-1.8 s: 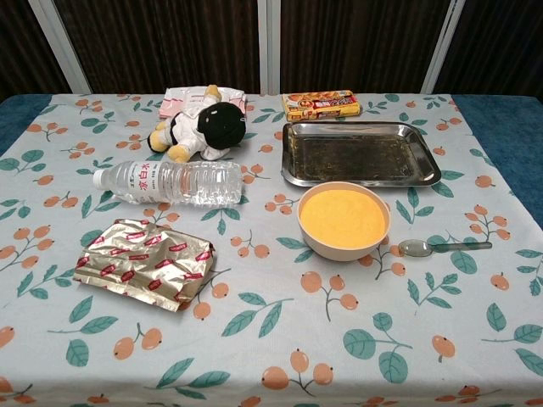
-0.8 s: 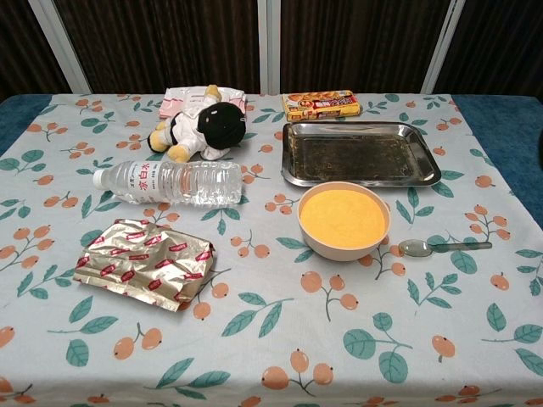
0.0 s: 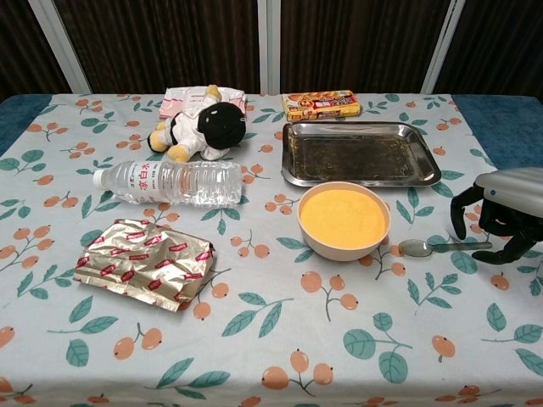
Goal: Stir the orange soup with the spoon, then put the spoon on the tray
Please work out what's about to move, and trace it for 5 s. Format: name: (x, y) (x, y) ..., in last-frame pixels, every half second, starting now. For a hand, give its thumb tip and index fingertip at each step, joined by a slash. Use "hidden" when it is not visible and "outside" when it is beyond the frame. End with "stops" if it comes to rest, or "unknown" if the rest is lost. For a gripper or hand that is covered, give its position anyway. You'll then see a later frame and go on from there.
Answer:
translucent plastic spoon: (441, 248) (441, 248) (425, 215) (400, 191) (351, 200) (351, 202) (351, 202) (353, 203) (358, 192) (360, 180) (353, 187)
right robot hand: (474, 255)/(462, 237) (463, 254)/(452, 242) (445, 216)/(435, 206) (420, 188)/(409, 179) (379, 195)/(361, 183) (376, 201)/(357, 185) (372, 203)/(359, 192) (372, 202)/(362, 195) (374, 185)/(365, 180) (377, 169)/(362, 165) (370, 175)/(352, 172)

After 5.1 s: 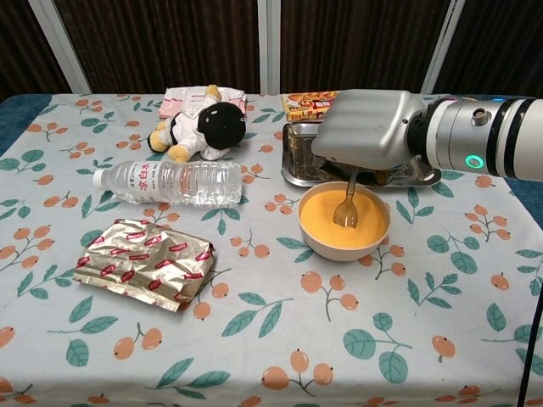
translucent plastic spoon: (350, 191) (353, 187) (362, 171) (348, 192) (358, 197) (365, 187) (360, 185) (355, 171) (344, 183) (343, 173) (335, 187)
right robot hand: (367, 179)/(349, 176) (376, 173)/(355, 171) (386, 153)/(363, 151) (367, 175)/(346, 170) (372, 185)/(358, 182) (380, 174)/(368, 170) (380, 169)/(362, 168) (375, 153)/(354, 150) (362, 166)/(343, 162) (361, 159)/(342, 154) (355, 170)/(336, 165)

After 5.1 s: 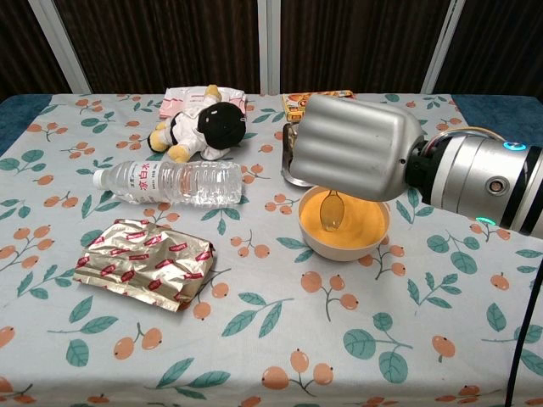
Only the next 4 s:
translucent plastic spoon: (333, 192) (340, 176) (338, 161) (331, 159) (337, 137) (356, 137) (346, 151) (343, 167) (343, 167)
right robot hand: (353, 173)/(334, 169) (360, 161)/(341, 156) (358, 147)/(340, 143) (354, 145)/(335, 141) (362, 128)/(344, 121) (378, 131)/(367, 123) (371, 153)/(363, 135) (400, 130)/(391, 105) outside

